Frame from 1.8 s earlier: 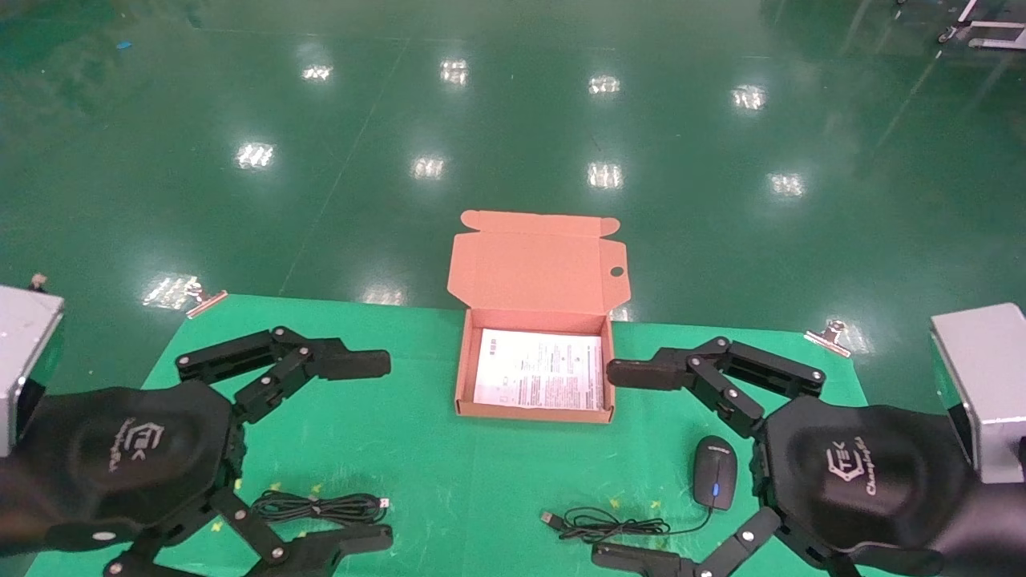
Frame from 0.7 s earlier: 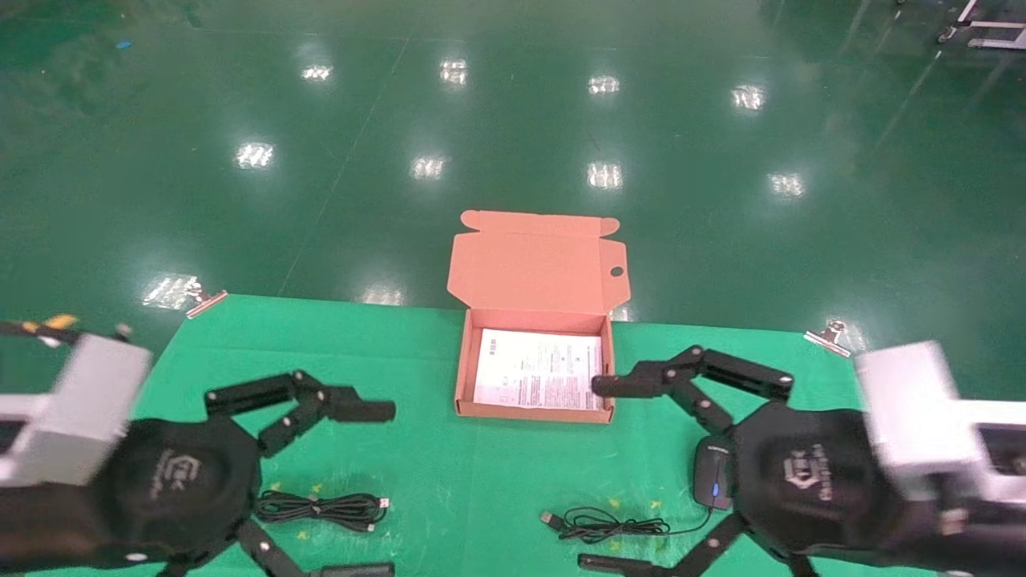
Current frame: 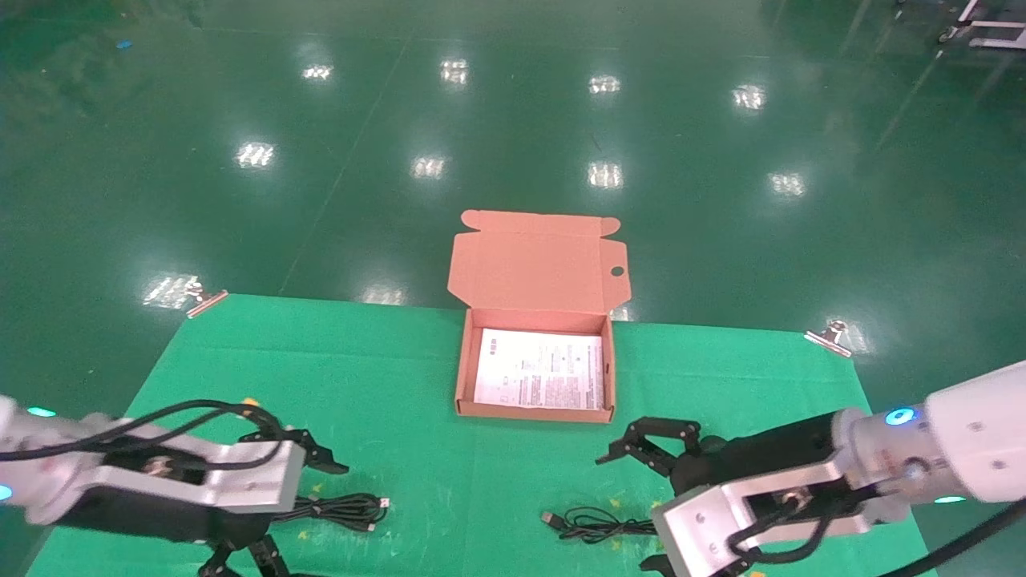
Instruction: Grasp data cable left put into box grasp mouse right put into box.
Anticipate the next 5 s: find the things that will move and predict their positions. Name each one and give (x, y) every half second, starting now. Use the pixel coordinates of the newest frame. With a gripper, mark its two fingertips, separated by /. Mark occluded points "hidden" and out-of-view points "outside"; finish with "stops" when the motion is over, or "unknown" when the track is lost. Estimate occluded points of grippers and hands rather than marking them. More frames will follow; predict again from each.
black bundled data cable: (322, 508) (322, 508) (322, 508) (322, 508) (322, 508) (322, 508) (326, 500) (327, 497) (321, 364) (362, 212) (346, 215)
black wired mouse: (713, 473) (713, 473) (713, 473) (713, 473) (713, 473) (713, 473) (713, 473) (713, 473) (717, 393) (574, 197) (558, 216)
robot's left gripper: outside/(341, 492) (286, 567)/(309, 493) (296, 555)/(309, 488) (303, 542)/(307, 479) (301, 539)/(303, 479) (303, 533)/(305, 486) (306, 522)/(307, 499) (307, 505)/(307, 496) (309, 378)/(309, 370) (341, 235)/(340, 228) (346, 193)/(344, 184)
robot's right gripper: (645, 565)/(610, 482) (664, 566)/(624, 500) (659, 575)/(630, 508) (649, 575)/(627, 509) (648, 566)/(628, 503) (645, 561)/(628, 510) (637, 548)/(630, 525) (639, 522)/(637, 515) (664, 328)/(664, 323) (576, 135)/(576, 129) (518, 88)/(519, 82)

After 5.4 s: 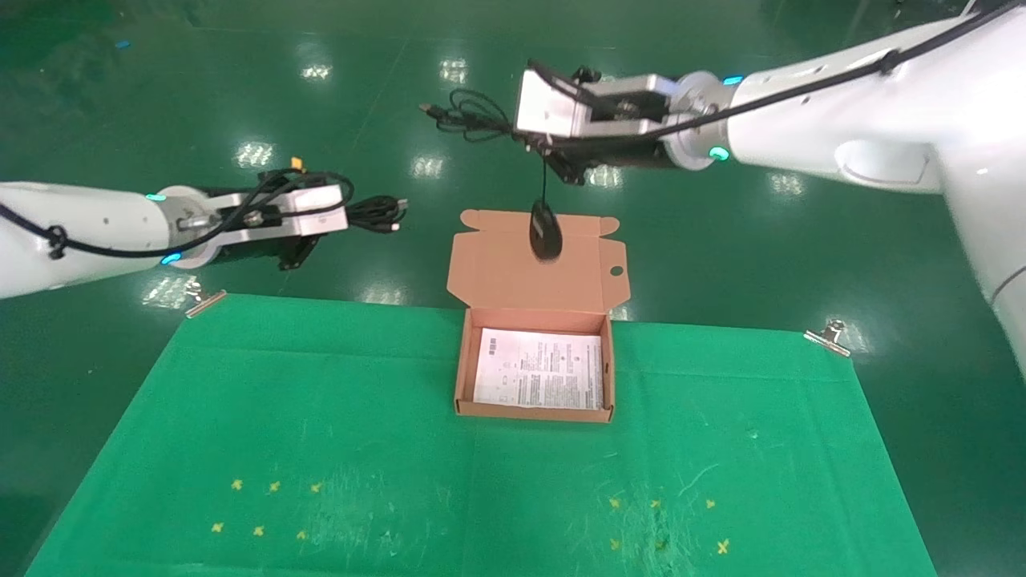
black bundled data cable: (333, 218) (301, 235) (287, 243) (287, 245) (336, 258) (407, 284) (481, 313) (525, 336) (521, 351) (518, 362) (518, 363)
black wired mouse: (545, 231) (516, 298) (503, 369) (508, 388) stops
robot's left gripper: (319, 229)/(318, 222) (274, 255)/(273, 247) (268, 258)/(267, 250) (268, 258)/(266, 250) (317, 272)/(316, 265) (423, 294)/(423, 287) (488, 325)/(488, 318) (510, 341)/(510, 334) (508, 343)/(508, 330) (470, 255)/(465, 221) (452, 259)/(435, 206)
robot's right gripper: (518, 142)/(518, 137) (497, 235)/(497, 230) (489, 296)/(490, 291) (530, 339)/(531, 335) (546, 342)/(548, 333) (630, 302)/(641, 276) (686, 295)/(709, 248) (696, 298)/(724, 242) (696, 298)/(725, 242) (718, 257)/(747, 196) (695, 288)/(722, 227)

